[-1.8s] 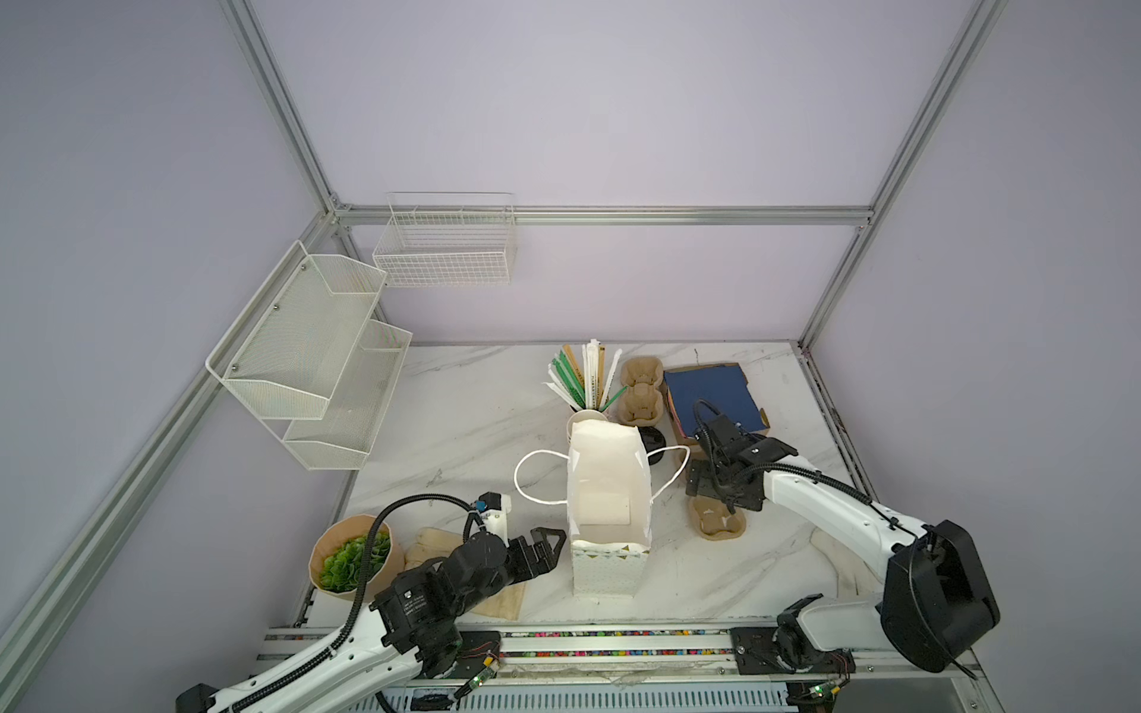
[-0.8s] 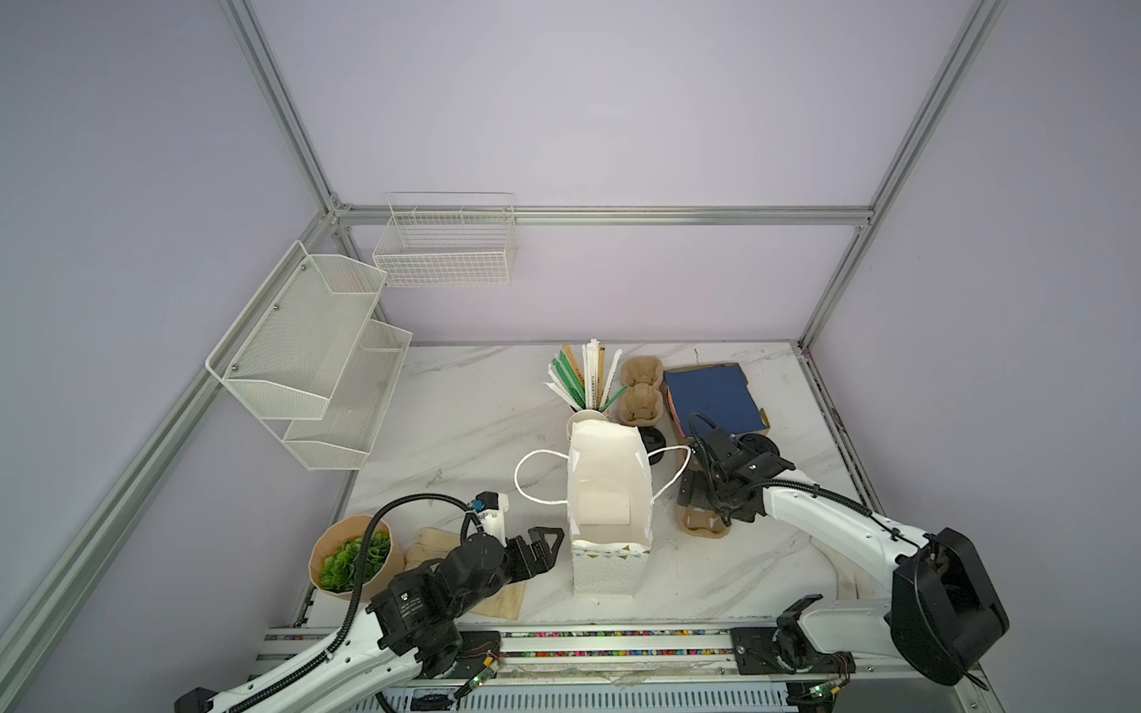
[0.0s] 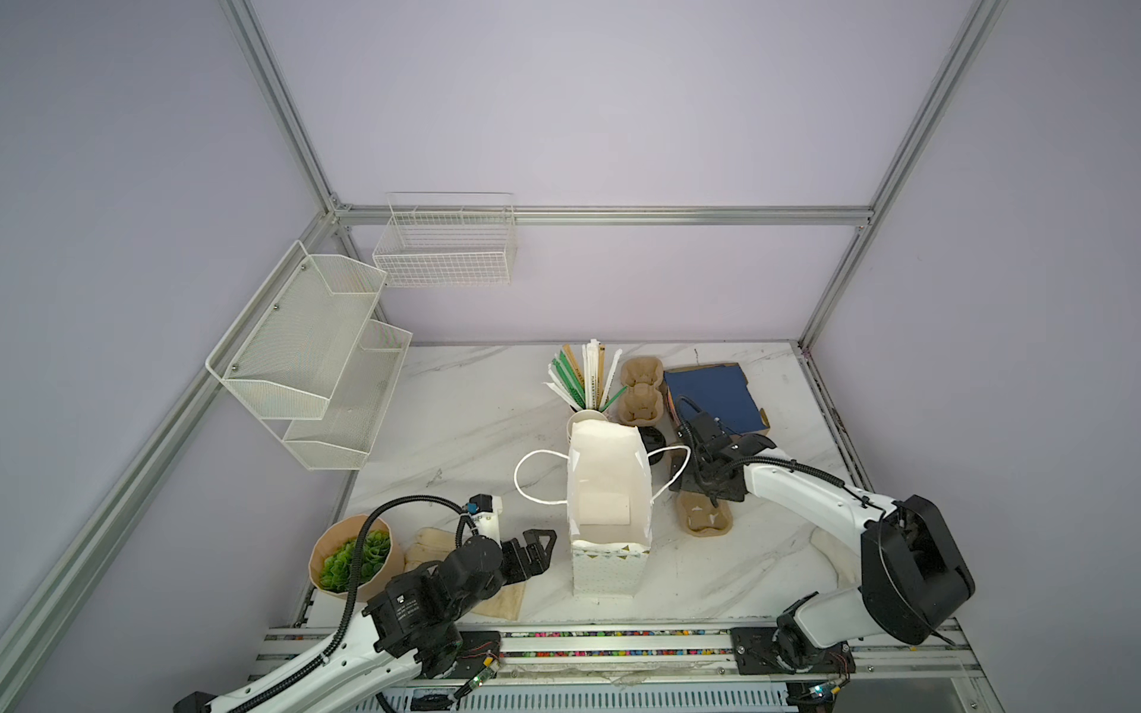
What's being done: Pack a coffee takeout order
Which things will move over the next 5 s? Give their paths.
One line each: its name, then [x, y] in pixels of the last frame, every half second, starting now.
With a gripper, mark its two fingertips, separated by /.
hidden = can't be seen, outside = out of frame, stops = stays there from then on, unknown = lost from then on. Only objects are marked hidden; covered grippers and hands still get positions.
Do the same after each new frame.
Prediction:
robot's right gripper: [677, 479]/[722, 487] [675, 483]/[719, 485] [675, 479]/[719, 481] [676, 476]/[720, 478] [675, 486]/[717, 488] [669, 506]/[709, 510] [660, 491]/[704, 499] [667, 495]/[713, 500] [684, 492]/[729, 499] stops

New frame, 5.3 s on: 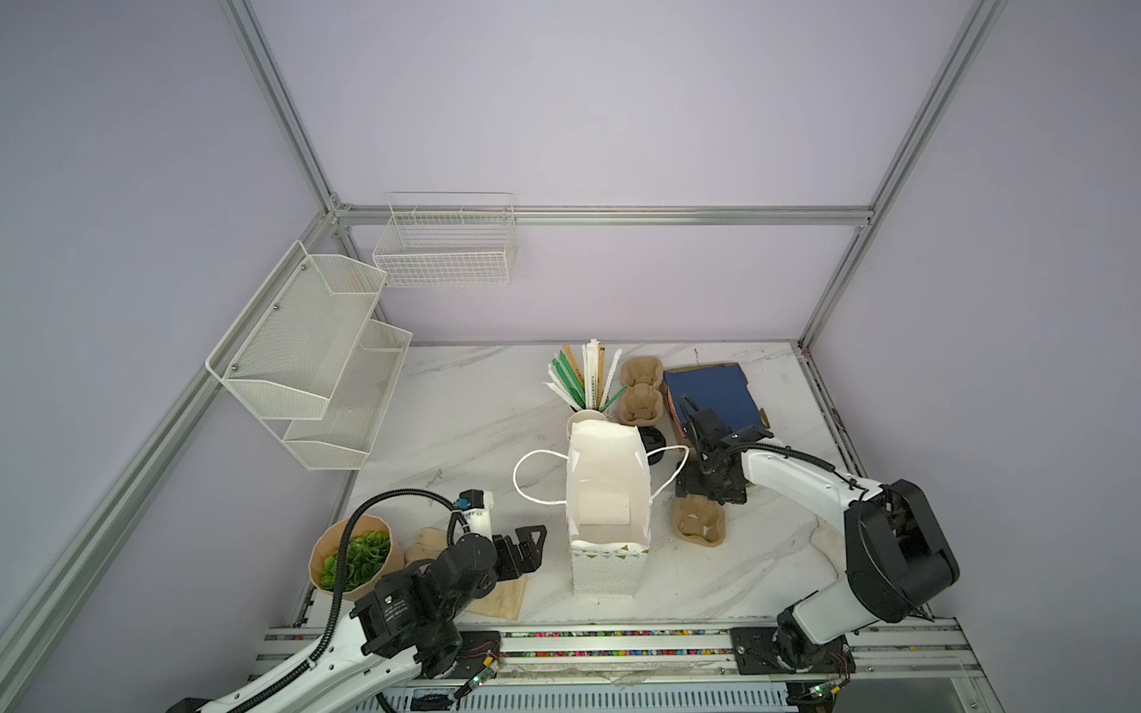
brown pulp cup carrier: [699, 503] [699, 503] [699, 503] [699, 501] [700, 484] [712, 450] [730, 408] [740, 371] [724, 360] [691, 376] [648, 416]
white paper bag with handles: [608, 506] [608, 506] [608, 506] [608, 506] [608, 506] [617, 506] [630, 506] [640, 506] stops
robot's left gripper: [504, 538]/[545, 530] [504, 538]/[545, 530] [504, 538]/[545, 530] [511, 539]/[549, 530] [525, 548]/[560, 536] [541, 559]/[574, 546] [565, 554]/[597, 543] [576, 550]/[608, 540] [564, 532]/[599, 527] [511, 503]/[555, 504] [449, 474]/[505, 478]
robot's right gripper: [682, 490]/[722, 496] [682, 492]/[724, 499] [679, 495]/[718, 502] [681, 494]/[716, 500] [684, 484]/[718, 490] [691, 443]/[727, 451] [710, 408]/[750, 416] [724, 360]/[767, 366] [701, 354]/[741, 356] [661, 375]/[697, 373] [604, 424]/[641, 416]

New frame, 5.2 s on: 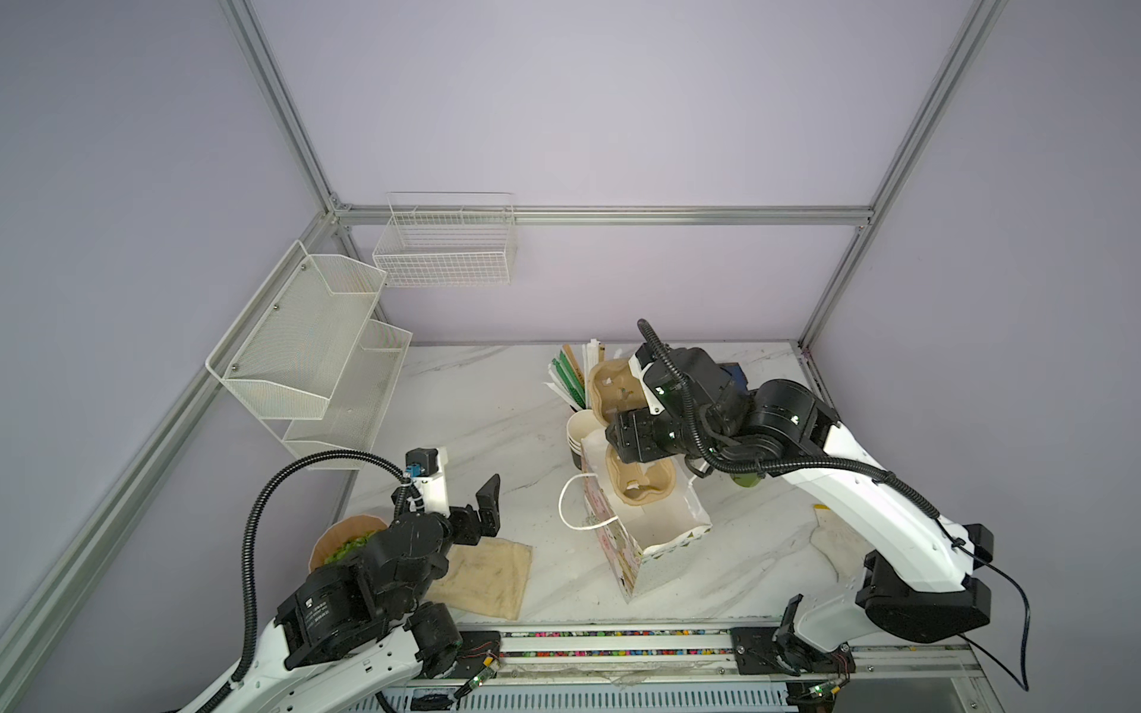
brown pulp cup carrier: [631, 431] [643, 452] [651, 474] [647, 488] [648, 501] [646, 513] [644, 525] stops
robot's left gripper: [444, 473]/[501, 478] [442, 473]/[499, 478] [442, 473]/[500, 478] [443, 472]/[500, 478] [444, 472]/[501, 478] [444, 472]/[501, 478] [444, 472]/[501, 478] [446, 472]/[504, 479] [453, 473]/[509, 481] [469, 474]/[523, 486] [507, 470]/[556, 489]
robot's right gripper: [607, 435]/[645, 427] [619, 458]/[658, 449] [624, 475]/[663, 464] [622, 494]/[659, 479] [628, 505]/[664, 490] [622, 522]/[657, 506] [624, 538]/[660, 520] [611, 530]/[654, 509] [589, 480]/[634, 460] [638, 436]/[684, 424] [679, 433]/[728, 431]

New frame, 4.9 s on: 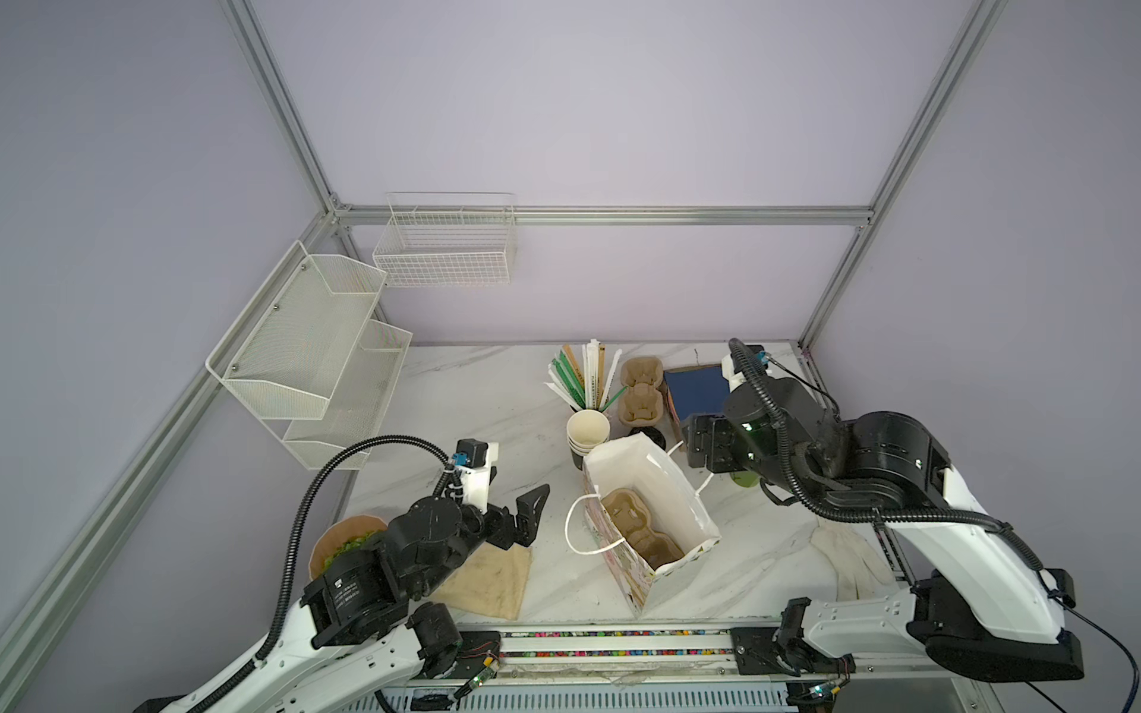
brown pulp cup carrier: [642, 529] [649, 524] [680, 504] [686, 501] [692, 497] stops
white paper bag with handles: [647, 520] [655, 515] [686, 495] [691, 491] [697, 487] [704, 487] stops
robot's left gripper: [501, 470]/[550, 488] [517, 471]/[564, 489] stops
robot's right gripper: [680, 427]/[731, 424] [695, 437]/[706, 437] [740, 415]/[742, 415] [722, 402]/[723, 403] [718, 389]/[720, 390] [707, 380]/[742, 386] [723, 351]/[778, 365] [768, 337]/[818, 362] [769, 368]/[815, 395] [755, 409]/[797, 433] [750, 428]/[786, 448]

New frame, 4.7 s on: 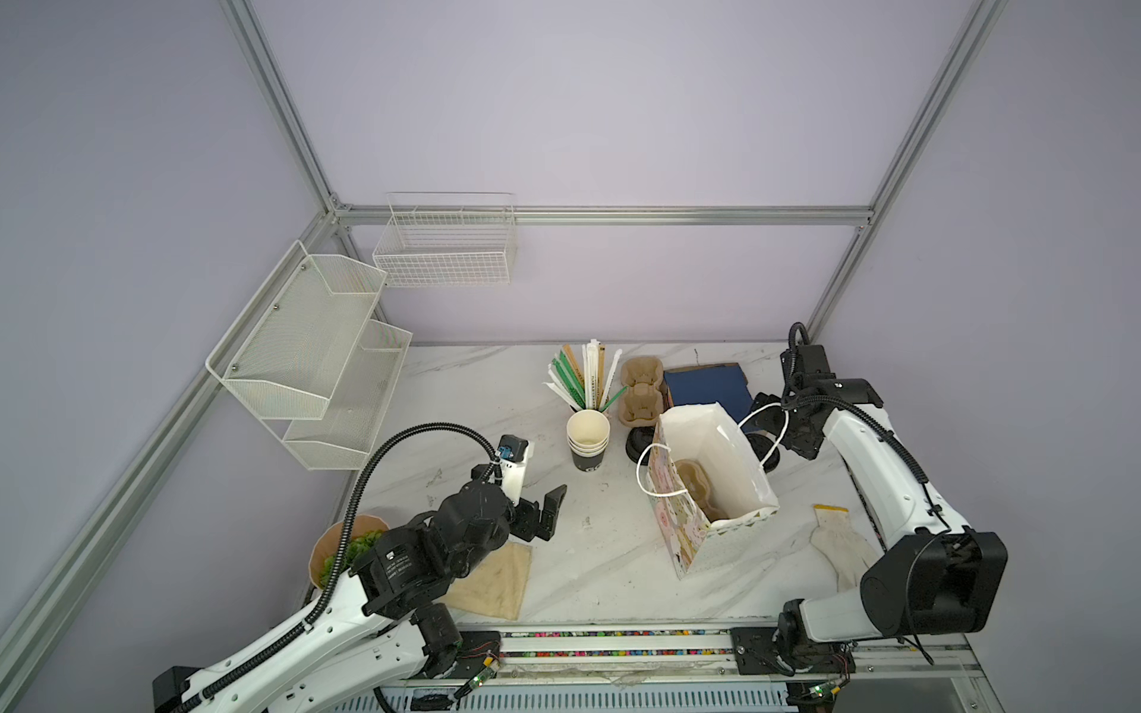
robot's right gripper: [751, 422]/[792, 444] [749, 432]/[784, 451] [747, 440]/[782, 457] [741, 437]/[778, 454] [741, 438]/[780, 455] [745, 425]/[790, 447] [736, 438]/[780, 459] [740, 443]/[779, 460] [740, 447]/[781, 464] [741, 446]/[782, 462] [739, 437]/[781, 455]

